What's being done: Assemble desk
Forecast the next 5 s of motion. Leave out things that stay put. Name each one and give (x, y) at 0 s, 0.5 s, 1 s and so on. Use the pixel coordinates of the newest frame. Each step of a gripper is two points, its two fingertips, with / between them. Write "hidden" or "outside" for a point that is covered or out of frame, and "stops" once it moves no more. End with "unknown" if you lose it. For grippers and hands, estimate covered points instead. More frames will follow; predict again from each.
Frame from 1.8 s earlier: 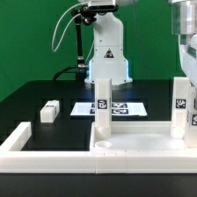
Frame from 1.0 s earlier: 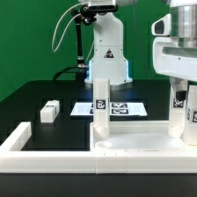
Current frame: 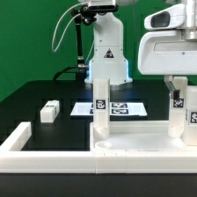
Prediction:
white desk leg with tags: (194, 117) (191, 118) (188, 118) (186, 119) (186, 119) (186, 119) (187, 119) (188, 119) (190, 120) (185, 120) (180, 119)
white desk top with attached legs: (144, 141) (143, 140) (141, 139) (140, 139) (140, 139) (140, 139) (141, 139) (141, 139) (141, 138) (138, 134) (137, 138)
gripper: (180, 99)/outside (189, 100)/outside (191, 101)/outside (187, 101)/outside (176, 102)/outside (170, 103)/outside (179, 104)/outside (186, 103)/outside outside outside/(195, 111) (195, 88)/(195, 95)

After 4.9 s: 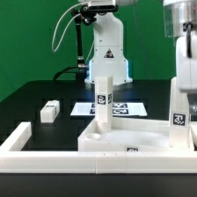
gripper: outside/(195, 105) (192, 80)/(193, 86) (182, 76)/(186, 80) (139, 63)/(148, 63) (124, 67)/(146, 65) (51, 84)/(77, 83) (48, 88)/(76, 86) (29, 104)/(56, 102) (34, 106)/(59, 103) (33, 109)/(58, 106) (36, 112)/(60, 111)

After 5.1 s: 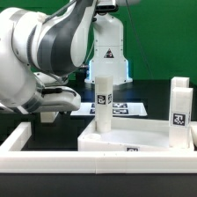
white desk leg with tags: (50, 111) (52, 111) (52, 101) (51, 91) (50, 91) (43, 85) (52, 85) (64, 81) (75, 80) (82, 86) (89, 99)
gripper: (36, 112)/(60, 111) (42, 112)/(53, 111) (42, 112)/(53, 111) (42, 91)/(53, 90) (38, 92)/(50, 91) (33, 76)/(46, 75) (50, 59)/(64, 57) (45, 52)/(59, 51) (73, 56)/(89, 56) (74, 62)/(90, 62) (82, 79)/(97, 79)

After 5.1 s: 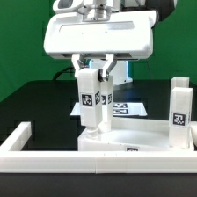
white desk leg with tags: (90, 102) (90, 106) (90, 110) (91, 110) (91, 110) (91, 110) (91, 110) (91, 110) (91, 110) (90, 110) (91, 112)
white desk leg with tags: (180, 119) (180, 119) (180, 119) (182, 119) (182, 119) (182, 119) (182, 119) (182, 119) (182, 119) (182, 119) (186, 119)
gripper: (84, 79)/(99, 79) (86, 81)/(101, 81) (84, 88)/(98, 89) (85, 88)/(100, 89) (80, 88)/(105, 90) (76, 87)/(110, 90) (72, 76)/(105, 76) (76, 72)/(109, 71) (72, 88)/(106, 88) (81, 88)/(96, 89) (83, 89)/(91, 92)

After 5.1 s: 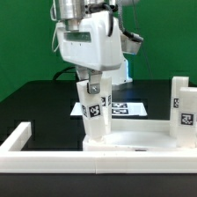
white desk leg with tags: (92, 112) (100, 113) (101, 113) (101, 113) (101, 113) (101, 114) (103, 115) stops
white desk leg with tags: (187, 119) (195, 119) stops
white desk top with attached legs: (141, 139) (145, 141) stops
gripper: (86, 89)/(92, 92) (102, 91)/(100, 92) (102, 89)/(107, 92) (95, 91)/(117, 94) (89, 91)/(120, 94) (99, 92)/(111, 94) (108, 94)/(110, 97) (112, 94)/(111, 99) (99, 93)/(121, 98) (88, 94)/(125, 97) (98, 95)/(114, 97)

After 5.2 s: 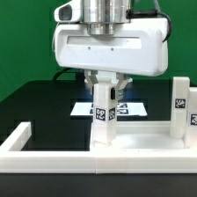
gripper: (99, 95)/(113, 97) (100, 96)/(103, 99) (104, 96)/(104, 101) (91, 96)/(119, 98) (86, 100)/(123, 99) (96, 99)/(112, 100) (100, 99)/(108, 102) (108, 100)/(105, 103) (98, 99)/(115, 103) (89, 100)/(121, 102) (95, 100)/(113, 101)

